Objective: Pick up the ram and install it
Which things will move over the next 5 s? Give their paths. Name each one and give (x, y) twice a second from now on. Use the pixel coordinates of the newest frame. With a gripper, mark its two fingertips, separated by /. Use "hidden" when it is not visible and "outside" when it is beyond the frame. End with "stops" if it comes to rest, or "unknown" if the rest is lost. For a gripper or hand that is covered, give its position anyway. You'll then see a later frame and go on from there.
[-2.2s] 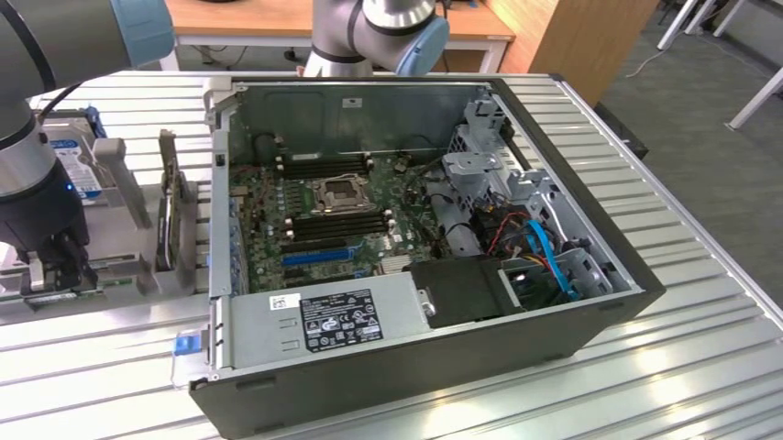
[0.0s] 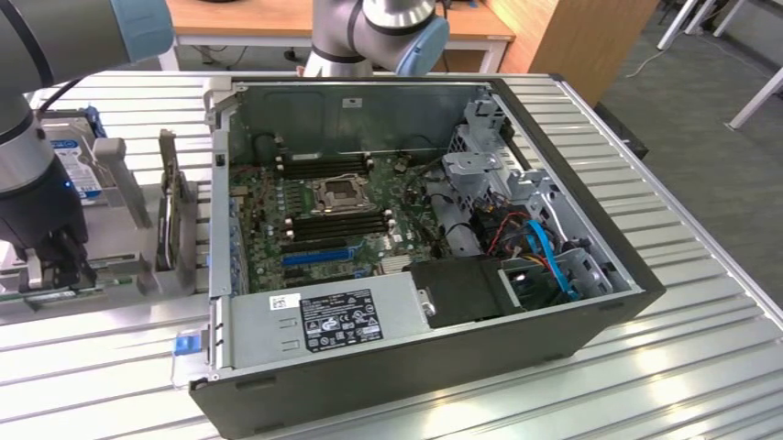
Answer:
green RAM stick: (64, 292) (63, 291) (62, 289) (60, 287) (58, 285) (57, 284) (55, 282) (54, 280) (52, 278) stops
black robot gripper: (66, 287)/(70, 281) (66, 286)/(69, 280) (65, 284)/(69, 278) (67, 285)/(71, 279) (73, 284)/(75, 278) (74, 283)/(77, 277) (73, 281)/(76, 275) (72, 279)/(75, 272) (71, 276)/(74, 270) stops

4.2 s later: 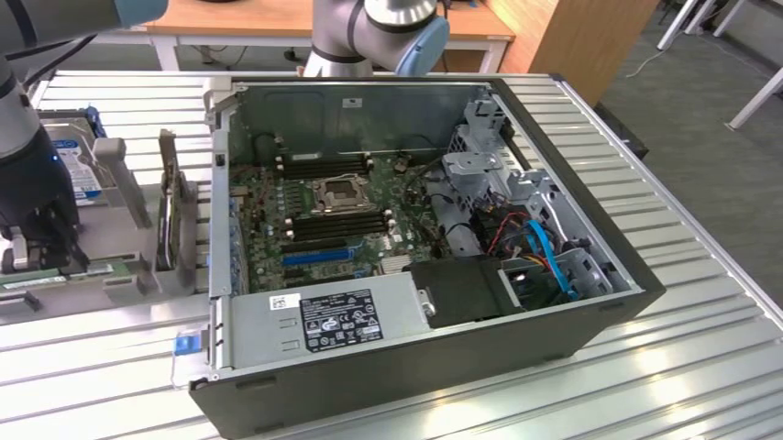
green RAM stick: (51, 277) (50, 275) (49, 272) (48, 270) (47, 267) (45, 264) (43, 260) (41, 256) (40, 253) (38, 249) (36, 245)
black robot gripper: (71, 275)/(73, 269) (70, 272)/(72, 266) (69, 269)/(71, 263) (68, 266)/(70, 260) (66, 263)/(69, 257) (65, 260)/(67, 254) (63, 256)/(65, 250) (60, 253)/(63, 247) (58, 249)/(60, 243) (56, 245)/(58, 239) (54, 241)/(56, 235)

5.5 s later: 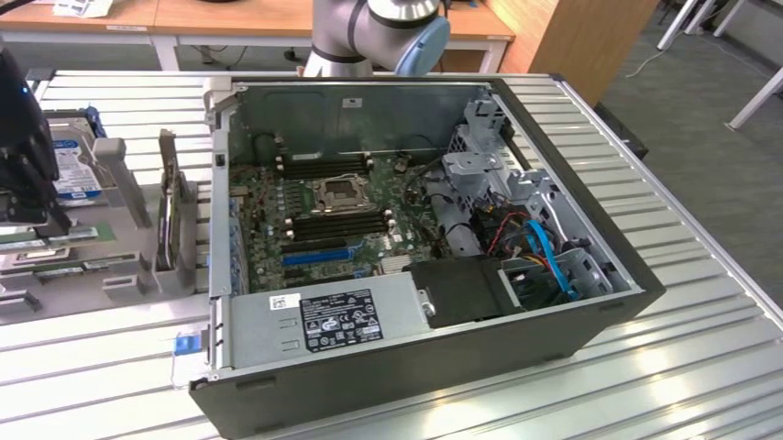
green RAM stick: (34, 241) (32, 237) (30, 233) (28, 229) (26, 224) (24, 219) (22, 215) (20, 210) (18, 206) (15, 201) (13, 197)
black robot gripper: (51, 237)/(54, 231) (49, 232)/(51, 226) (46, 228)/(48, 222) (43, 224)/(45, 218) (41, 219)/(43, 213) (38, 214)/(41, 208) (35, 209)/(37, 203) (32, 204)/(34, 198) (29, 200)/(31, 193) (27, 195)/(29, 189) (24, 191)/(27, 185)

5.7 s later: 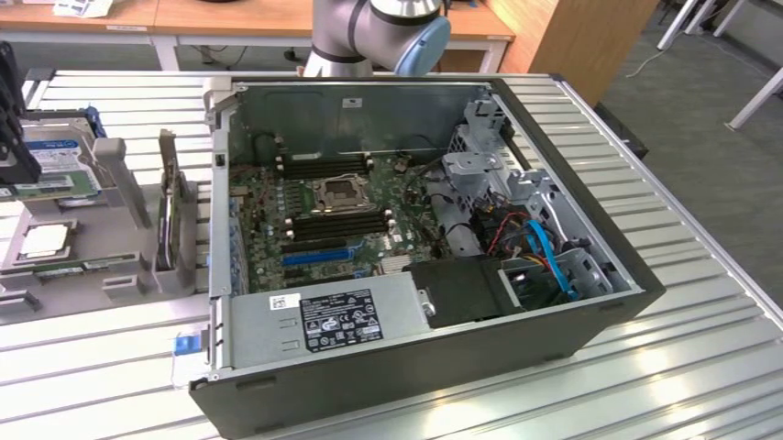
green RAM stick: (10, 191) (6, 186) (4, 182) (2, 177) (1, 173) (0, 169) (0, 164) (0, 163) stops
black robot gripper: (21, 185)/(23, 178) (17, 179)/(20, 173) (15, 174)/(17, 168) (12, 170)/(14, 163) (9, 166)/(12, 159) (7, 162)/(9, 156) (5, 157)/(7, 151) (4, 155)/(6, 149) (5, 155)/(8, 149) (9, 154)/(11, 148) (18, 154)/(21, 148)

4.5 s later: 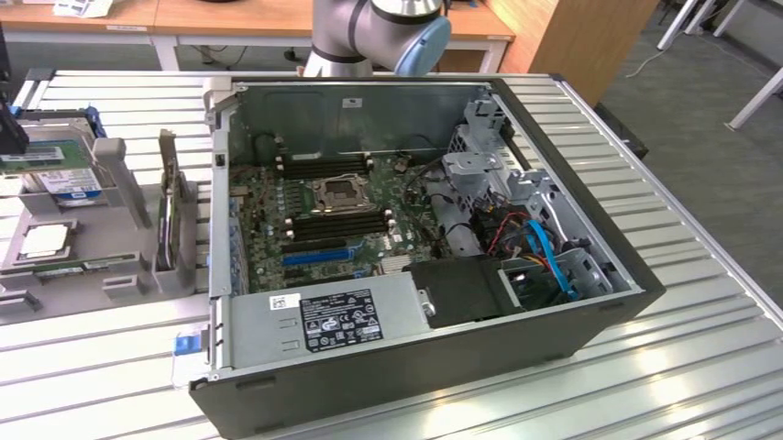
green RAM stick: (0, 161) (5, 161) (12, 160) (21, 159) (33, 159) (41, 158) (51, 158) (65, 158) (76, 157) (88, 156) (102, 156)
black robot gripper: (9, 154)/(11, 148) (18, 154)/(21, 148) (29, 154)/(32, 148) (41, 153)/(43, 147) (55, 153)/(57, 146) (65, 152)/(68, 146) (76, 152)/(79, 145) (91, 152)/(93, 145) (104, 151)/(106, 145) (117, 150)/(119, 144) (132, 150)/(133, 144)

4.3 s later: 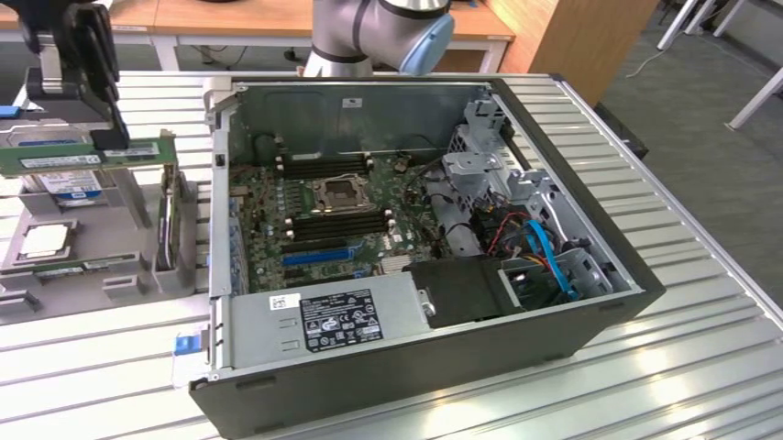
green RAM stick: (83, 156) (96, 156) (109, 156) (123, 155) (139, 153) (154, 153) (168, 153) (182, 152) (195, 151) (209, 150) (224, 149)
black robot gripper: (111, 150)/(114, 144) (126, 150)/(128, 144) (140, 149)/(142, 143) (155, 149)/(156, 143) (169, 148)/(170, 142) (182, 147)/(183, 141) (196, 147)/(197, 140) (210, 146)/(211, 140) (224, 145)/(225, 139) (237, 144)/(239, 138) (253, 144)/(254, 138)

